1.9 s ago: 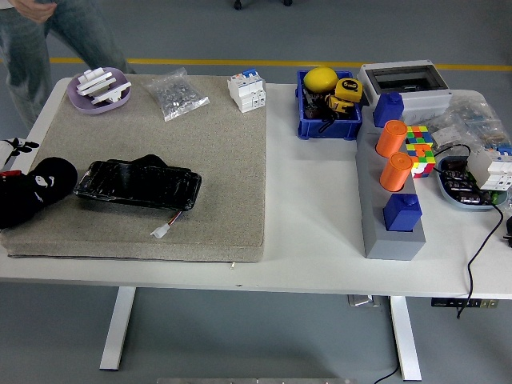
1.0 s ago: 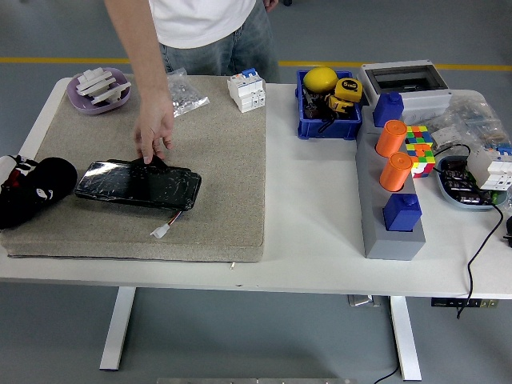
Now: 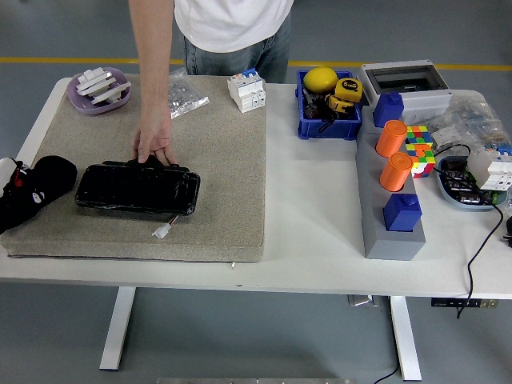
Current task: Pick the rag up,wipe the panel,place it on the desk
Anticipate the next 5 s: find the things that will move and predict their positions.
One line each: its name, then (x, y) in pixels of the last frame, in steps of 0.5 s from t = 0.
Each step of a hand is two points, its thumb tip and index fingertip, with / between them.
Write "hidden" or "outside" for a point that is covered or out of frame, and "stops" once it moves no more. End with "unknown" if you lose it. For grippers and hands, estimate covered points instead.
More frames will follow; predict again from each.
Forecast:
black rag with red trim: (31, 191) (53, 176) (74, 173) (97, 178) (134, 184) (174, 195) (184, 200) (155, 190) (114, 184) (76, 186) (60, 186)
black and white robot hand: (32, 170)/(26, 179) (50, 150)/(49, 163) (70, 146)/(72, 160) (94, 152)/(95, 164) (134, 159)/(133, 171) (177, 170)/(175, 183) (188, 173)/(185, 187) (158, 163)/(154, 177) (111, 158)/(111, 171) (72, 160)/(73, 173) (55, 160)/(56, 173)

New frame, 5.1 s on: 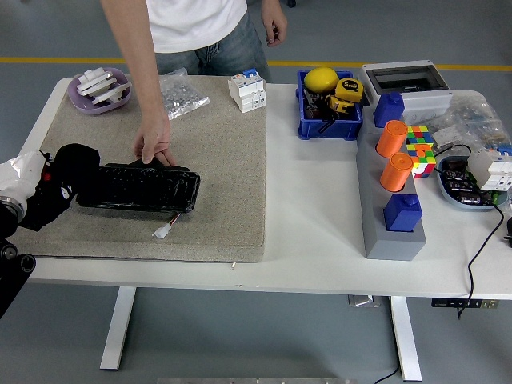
black rag with red trim: (58, 186) (101, 183) (145, 191) (170, 197) (156, 196) (114, 192) (74, 190) (70, 187) (103, 185) (155, 193) (179, 201)
black and white robot hand: (53, 160)/(54, 173) (98, 157)/(98, 170) (148, 163)/(145, 177) (176, 168)/(170, 183) (160, 168)/(156, 182) (116, 165)/(113, 177) (70, 162)/(70, 175) (66, 161)/(66, 174) (102, 158)/(101, 171) (157, 165)/(153, 178) (184, 173)/(179, 187)

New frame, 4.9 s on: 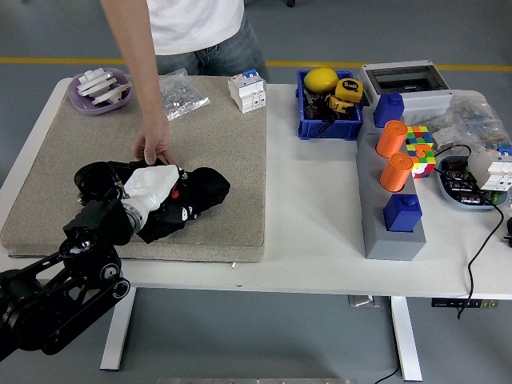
black rag with red trim: (182, 202) (169, 198) (134, 191) (93, 186) (62, 187) (43, 183) (39, 192) (33, 196) stops
black and white robot hand: (186, 174)/(182, 188) (172, 170)/(168, 183) (133, 162)/(132, 176) (89, 159)/(90, 172) (56, 161)/(58, 173) (37, 157)/(39, 170) (37, 166)/(35, 178) (33, 169)/(29, 182) (37, 164)/(26, 174) (37, 155)/(19, 153) (58, 135)/(27, 100)
human hand on the left: (150, 164)/(168, 166) (147, 163)/(168, 166) (145, 163)/(166, 167) (144, 164)/(167, 167) (145, 163)/(168, 167) (148, 132)/(170, 148) outside outside outside outside outside

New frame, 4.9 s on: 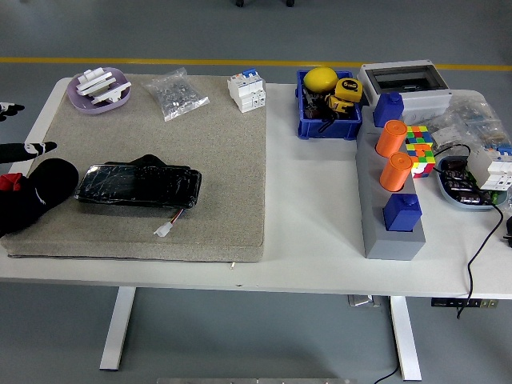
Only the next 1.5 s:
black and white robot hand: (57, 145)/(25, 107) (63, 95)/(34, 70) (58, 75)/(39, 61) (51, 75)/(40, 67)

